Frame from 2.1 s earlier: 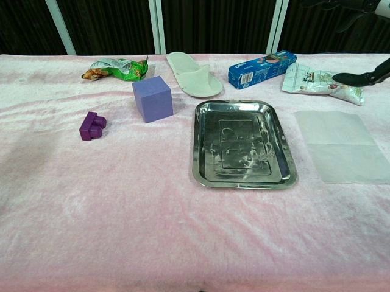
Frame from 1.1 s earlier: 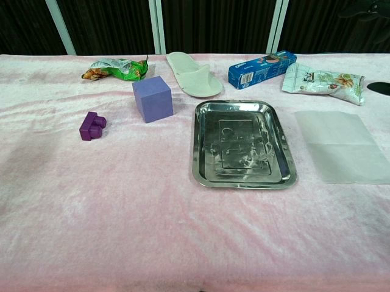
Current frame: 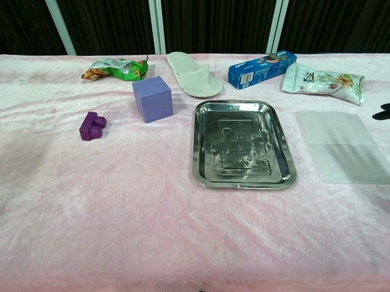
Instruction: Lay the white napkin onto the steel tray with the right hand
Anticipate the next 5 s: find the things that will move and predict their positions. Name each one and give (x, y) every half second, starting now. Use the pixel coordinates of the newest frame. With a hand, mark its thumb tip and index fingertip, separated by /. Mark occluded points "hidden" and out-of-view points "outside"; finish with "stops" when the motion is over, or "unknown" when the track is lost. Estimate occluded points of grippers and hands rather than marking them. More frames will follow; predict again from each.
white napkin: (344, 148) (344, 148) (344, 148) (344, 148) (344, 147) (344, 147) (344, 147) (344, 147) (342, 146) (339, 140) (335, 128)
right robot hand: (389, 164)/(372, 117) (389, 181)/(366, 130) (388, 188)/(364, 135) (385, 185)/(363, 137) (380, 179)/(365, 148) (379, 179)/(371, 165) (380, 181)/(374, 170) (377, 180)/(377, 175) (374, 177)/(374, 175) (366, 169)/(367, 165) (361, 133)/(363, 128)

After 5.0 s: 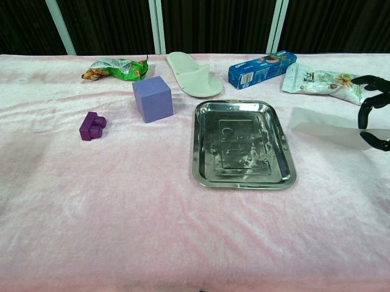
white napkin: (335, 128) (297, 137) (258, 145) (248, 141) (243, 139) (242, 137) (242, 138) (243, 140) stops
right robot hand: (361, 133)/(363, 128) (323, 139)/(325, 134) (298, 148)/(300, 144) (286, 152)/(287, 149) (272, 159)/(273, 155) (268, 160)/(269, 157) (264, 164)/(265, 161) (261, 168)/(262, 165) (262, 170)/(262, 167) (262, 169)/(259, 167) (263, 171)/(253, 161)

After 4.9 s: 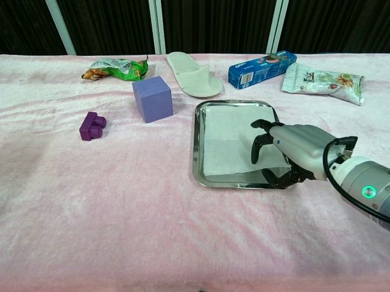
right robot hand: (263, 170)/(254, 164) (267, 176)/(249, 151) (255, 139)/(241, 109) (236, 137)/(224, 109) (235, 147)/(223, 122) (235, 152)/(223, 131) (235, 156)/(222, 136) (233, 156)/(221, 136) (232, 156)/(219, 137) (233, 153)/(220, 134) (244, 136)/(232, 114)

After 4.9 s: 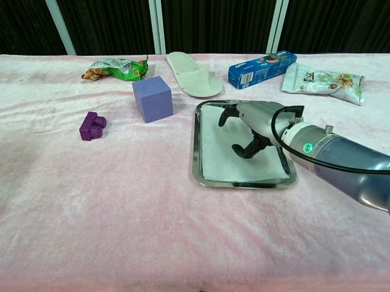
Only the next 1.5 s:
right robot hand: (232, 145)/(220, 126) (294, 100)/(280, 66) outside outside

